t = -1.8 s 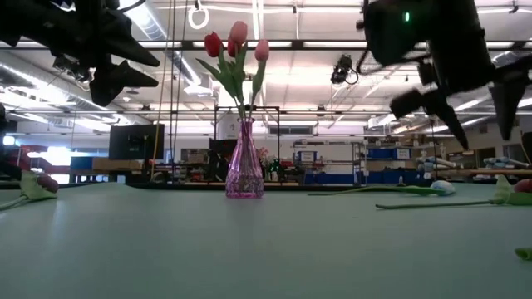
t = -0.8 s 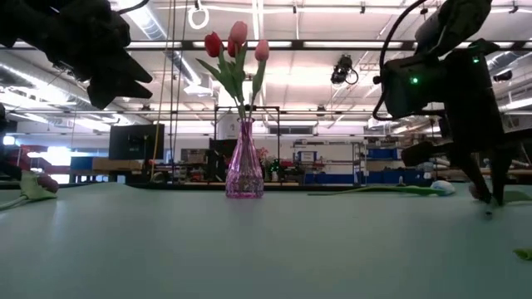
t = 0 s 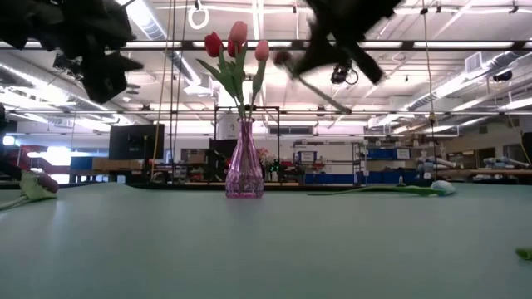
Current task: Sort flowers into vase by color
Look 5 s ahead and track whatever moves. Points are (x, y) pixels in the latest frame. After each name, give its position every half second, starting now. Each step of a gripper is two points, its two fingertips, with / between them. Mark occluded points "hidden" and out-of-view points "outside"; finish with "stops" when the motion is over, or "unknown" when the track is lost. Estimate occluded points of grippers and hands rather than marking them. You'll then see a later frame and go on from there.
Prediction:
dark pink tulip: (304, 76) (289, 62) (275, 49) (263, 37) (263, 35) (263, 36) (264, 37) (222, 39) hidden hidden hidden
robot's left gripper: (141, 66)/(134, 40) outside outside outside outside outside outside outside outside outside outside
robot's right gripper: (293, 75)/(294, 76) outside outside outside outside outside outside outside outside outside outside

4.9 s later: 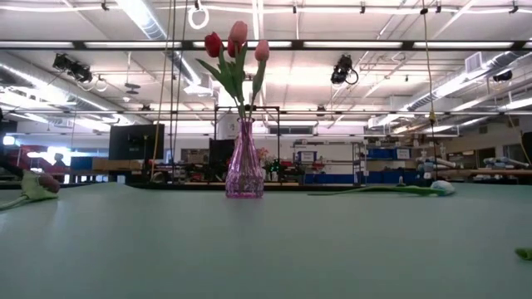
robot's left gripper: outside outside outside outside outside outside outside outside (130, 72)/(145, 61) (62, 170)/(92, 167) outside/(44, 178)

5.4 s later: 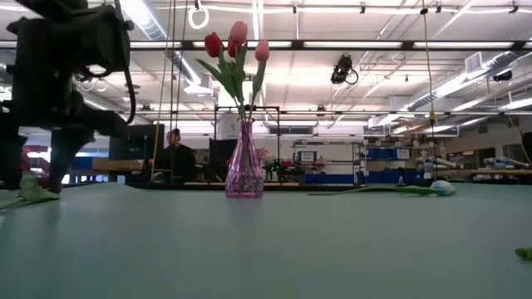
mauve tulip: (34, 189) (52, 192) (95, 130) (91, 56) (92, 8) hidden hidden hidden hidden hidden hidden
robot's left gripper: (12, 188)/(54, 188) (36, 202)/(43, 201) (96, 143)/(98, 143) (126, 33)/(126, 32) outside outside outside outside outside outside outside

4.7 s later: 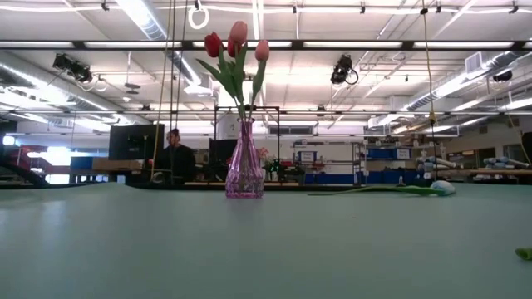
light blue tulip: (399, 190) (399, 190) (399, 190) (399, 190) (399, 190) (399, 190) (399, 190) (393, 185) (343, 145) (298, 22) (286, 12)
robot's left gripper: outside outside (206, 8)/outside (214, 82)/(217, 69) (193, 105)/(197, 95) (187, 114)/(190, 106) (188, 118)/(190, 112) (186, 121)/(188, 115) (177, 114)/(176, 103) (133, 87)/(129, 66) outside
robot's right gripper: outside outside outside outside (334, 16)/(341, 26) (358, 154)/(368, 158) (375, 186)/(385, 187) (383, 196)/(387, 196) (345, 154)/(346, 155) (295, 34)/(295, 35) outside

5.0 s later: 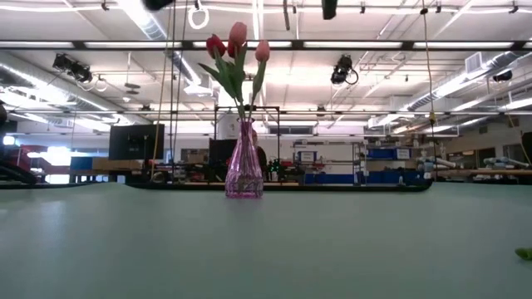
light blue tulip: (286, 12) (272, 10) (257, 8) (264, 4) (271, 9) (241, 12) (201, 15) (160, 18) hidden hidden hidden

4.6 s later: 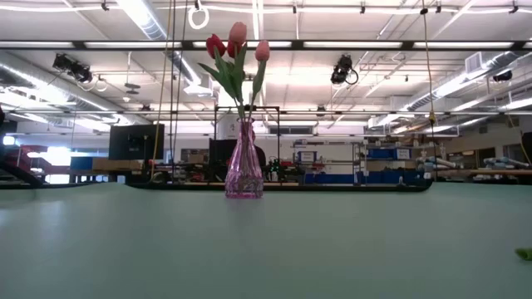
robot's left gripper: outside outside outside outside outside outside outside outside (184, 45)/(187, 21) (198, 79)/(207, 60) (208, 83)/(215, 64)
robot's right gripper: outside outside outside outside outside outside outside outside outside outside (516, 81)/outside

